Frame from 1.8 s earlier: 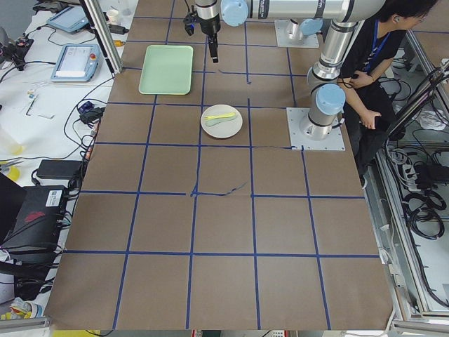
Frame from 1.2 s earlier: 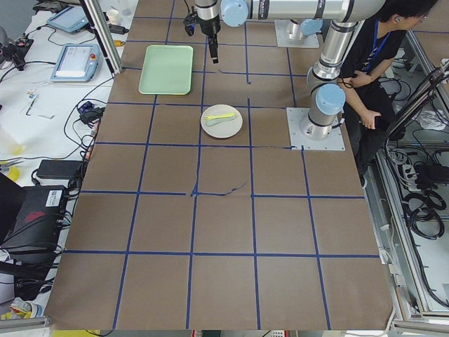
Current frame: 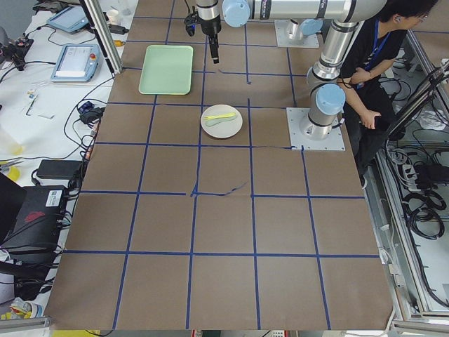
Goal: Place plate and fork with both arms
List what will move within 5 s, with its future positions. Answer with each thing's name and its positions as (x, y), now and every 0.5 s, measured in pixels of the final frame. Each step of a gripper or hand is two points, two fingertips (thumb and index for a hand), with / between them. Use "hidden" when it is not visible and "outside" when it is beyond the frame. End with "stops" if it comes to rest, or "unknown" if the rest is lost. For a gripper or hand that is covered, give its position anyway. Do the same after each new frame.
white round plate: (222, 121) (222, 121) (222, 121) (222, 121) (221, 120) (217, 118) (200, 101) (184, 85) (176, 76) (169, 68) (170, 67)
hand on the right: (357, 68)/(349, 77) (357, 69)/(349, 78) (356, 69)/(349, 78) (356, 69)/(349, 78) (356, 69)/(349, 78) (357, 68)/(350, 77) (356, 71)/(350, 80) (357, 75)/(351, 84) (364, 91)/(361, 100) (369, 104)/(369, 112) (368, 105)/(368, 113)
robot's left gripper: (216, 63)/(215, 50) (212, 95)/(211, 80) (216, 133)/(214, 116) (221, 140)/(220, 124) (223, 142)/(222, 130) (219, 136)/(219, 136) (207, 125)/(207, 125) (182, 98)/(182, 97) (170, 86)/(171, 85) (172, 83)/(172, 83) (169, 81)/(170, 80)

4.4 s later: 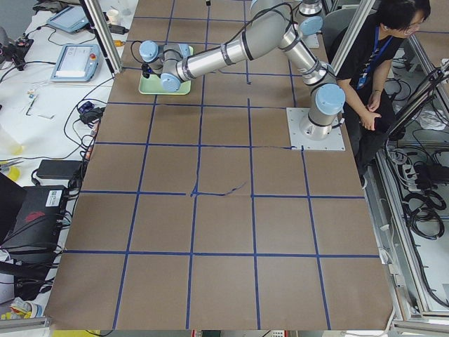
hand on the right: (369, 104)/(369, 112) (369, 105)/(369, 113) (368, 105)/(368, 113) (368, 105)/(368, 113) (363, 93)/(361, 101) (357, 81)/(353, 89) (355, 74)/(349, 83) stops
robot's left gripper: (172, 84)/(172, 83) (171, 82)/(171, 81) (165, 79)/(166, 69) (170, 91)/(172, 75) (176, 103)/(179, 87) (177, 105)/(181, 89) stops
robot's right gripper: (208, 5)/outside (208, 5)/outside (204, 6)/outside (183, 23)/(185, 14) (172, 47)/(172, 42) (173, 58)/(173, 53) (174, 63)/(174, 59) (176, 65)/(176, 62) (176, 66)/(176, 62) (176, 64)/(176, 63) (173, 56)/(173, 55)

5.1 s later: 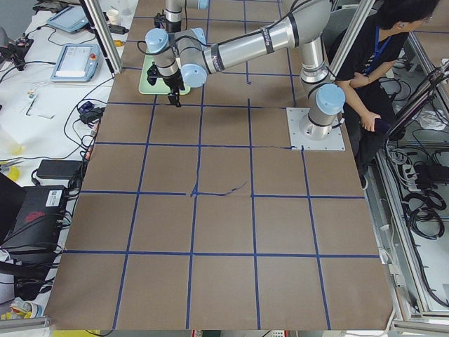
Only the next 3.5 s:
robot's left gripper: (179, 107)/(183, 91) (180, 106)/(183, 91) (182, 107)/(185, 91) (181, 103)/(184, 87) (189, 87)/(191, 72) (204, 75)/(205, 61) (210, 71)/(211, 57) (210, 70)/(211, 56)
robot's right gripper: (172, 54)/(172, 53) (171, 48)/(171, 47) (173, 53)/(173, 50) (176, 41)/(176, 32) (191, 14)/(190, 3) (205, 1)/outside (208, 0)/outside outside

